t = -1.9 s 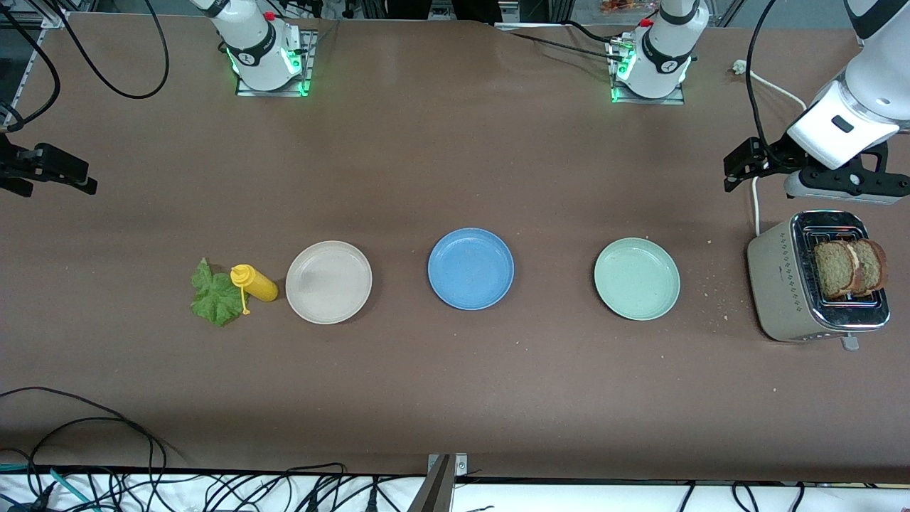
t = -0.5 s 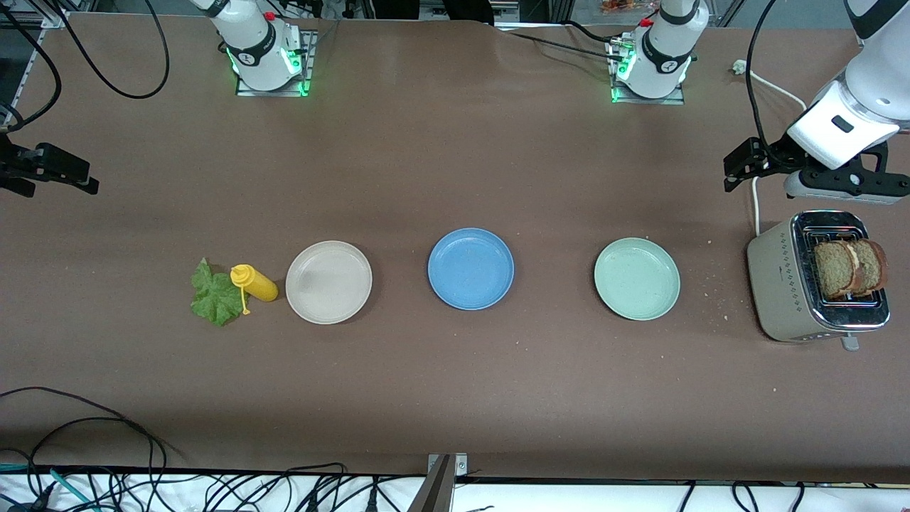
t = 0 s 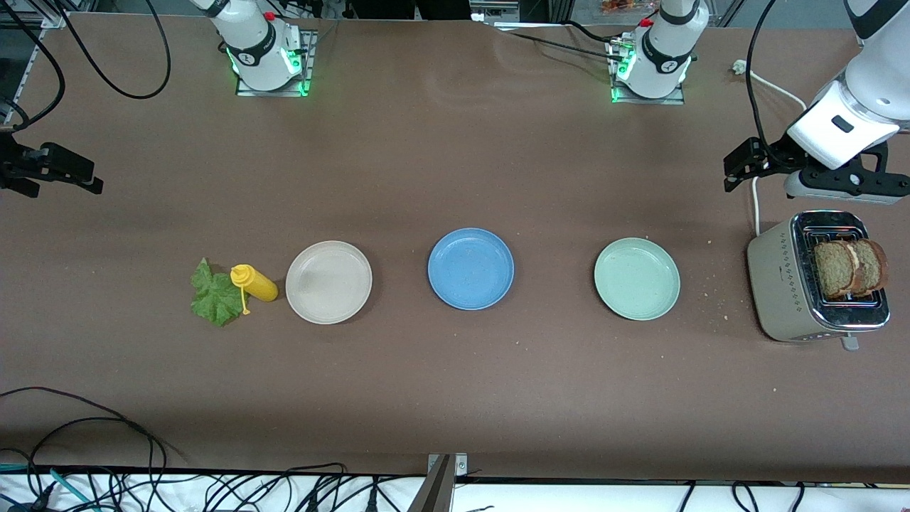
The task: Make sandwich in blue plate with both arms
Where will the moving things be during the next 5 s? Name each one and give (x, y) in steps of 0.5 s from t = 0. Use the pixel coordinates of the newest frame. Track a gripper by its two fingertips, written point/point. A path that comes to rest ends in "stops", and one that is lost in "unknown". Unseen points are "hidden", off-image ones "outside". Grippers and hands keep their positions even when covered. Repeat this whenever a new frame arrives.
robot's left gripper: (728, 186)/(785, 192) (728, 186)/(785, 192) (728, 186)/(785, 192) (729, 186)/(786, 192) (738, 187)/(794, 191) (740, 189)/(796, 192) (781, 205)/(835, 204) (819, 250)/(866, 250) (833, 262)/(878, 263) (828, 264)/(851, 264) (844, 264)/(850, 265)

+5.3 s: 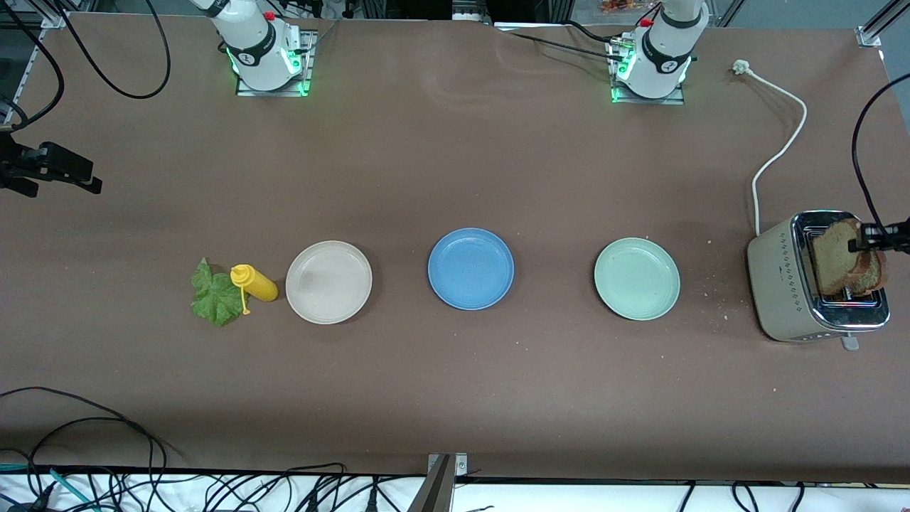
slice of brown bread: (836, 256) (749, 230) (642, 238) (535, 248) (478, 258) (476, 267) stops
robot's left gripper: (850, 246)/(855, 247) (768, 220)/(773, 222) (609, 212)/(612, 214) (518, 245)/(520, 246) (495, 263)/(497, 264) (496, 266)/(508, 272) (531, 273)/(556, 290) (633, 265)/(670, 286) (692, 224)/(745, 234) (702, 196)/(758, 206) (724, 186)/(780, 193)
robot's right gripper: (38, 191)/(97, 188) (35, 191)/(95, 188) (36, 191)/(95, 188) (36, 191)/(95, 188) (36, 191)/(95, 188) (36, 191)/(95, 188) (36, 191)/(95, 188) (36, 191)/(95, 188) (36, 191)/(95, 189) (36, 191)/(95, 189) (60, 207)/(116, 204)

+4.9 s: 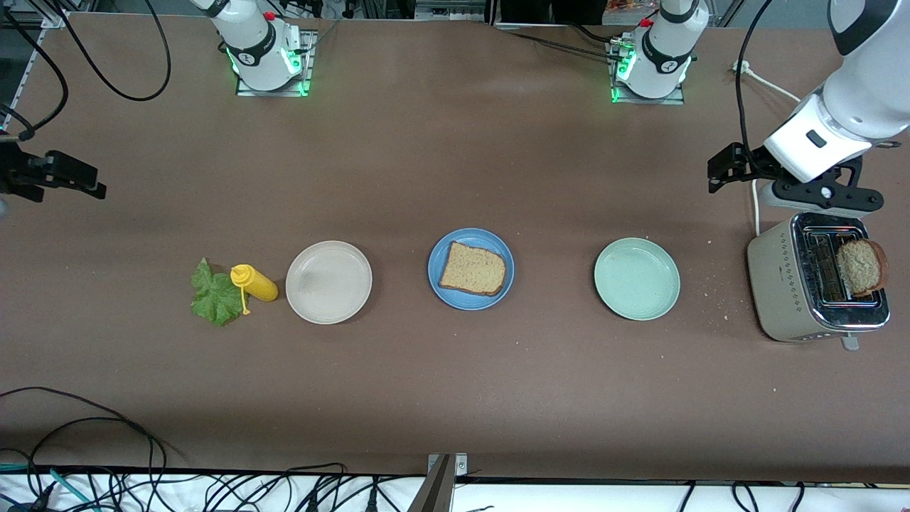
robot's left gripper: (714, 187)/(770, 195) (743, 185)/(799, 190) (741, 183)/(797, 189) (739, 180)/(796, 185) stops
robot's right gripper: (46, 197)/(103, 194) (72, 216)/(126, 213) (122, 254)/(169, 251) (149, 271)/(193, 268) (170, 272)/(211, 267) (191, 272)/(229, 266) (192, 277)/(228, 271) (202, 278)/(220, 275) (207, 278)/(211, 278) (202, 276)/(202, 276) (183, 266)/(184, 266)

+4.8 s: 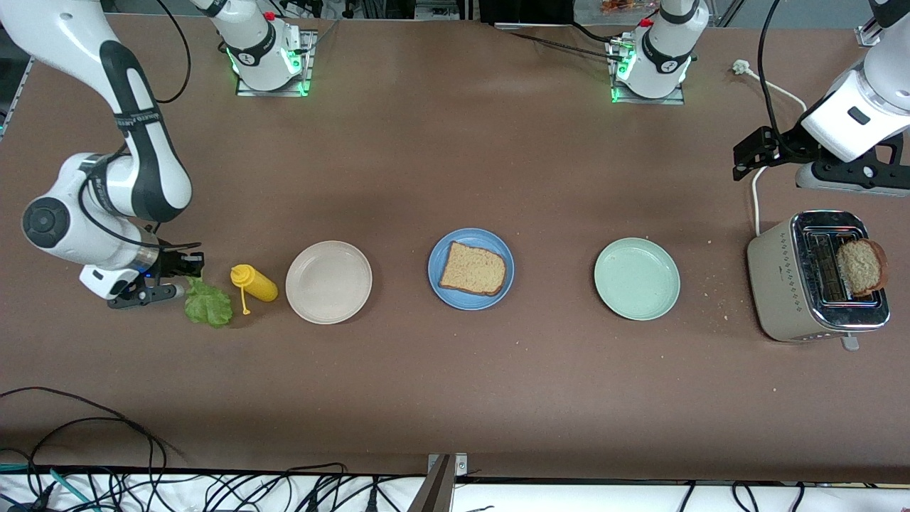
green lettuce leaf: (208, 303) (223, 293) (238, 284) (280, 275) (372, 270) (422, 267) (443, 266) (461, 266) stops
robot's right gripper: (194, 274)/(195, 273) (168, 256)/(169, 256) (179, 245)/(179, 245) (280, 236)/(281, 236) (384, 236)/(385, 236) (441, 230)/(442, 230) (470, 234)/(471, 234) (470, 241)/(471, 241) (466, 242)/(483, 250) (465, 237)/(499, 253) (420, 244)/(458, 261)

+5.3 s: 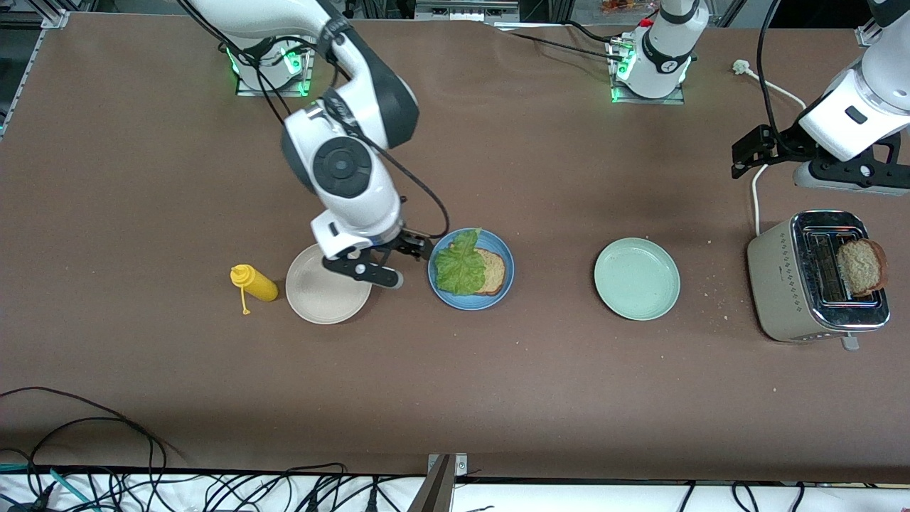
robot's right gripper: (374, 244)/(417, 257) (305, 252)/(352, 254) (244, 260)/(292, 247) (206, 268)/(248, 243) (181, 275)/(214, 243) (175, 290)/(191, 254) (190, 303)/(195, 263) (226, 304)/(226, 265) (263, 303)/(260, 265) (266, 303)/(264, 268) (267, 299)/(266, 283)

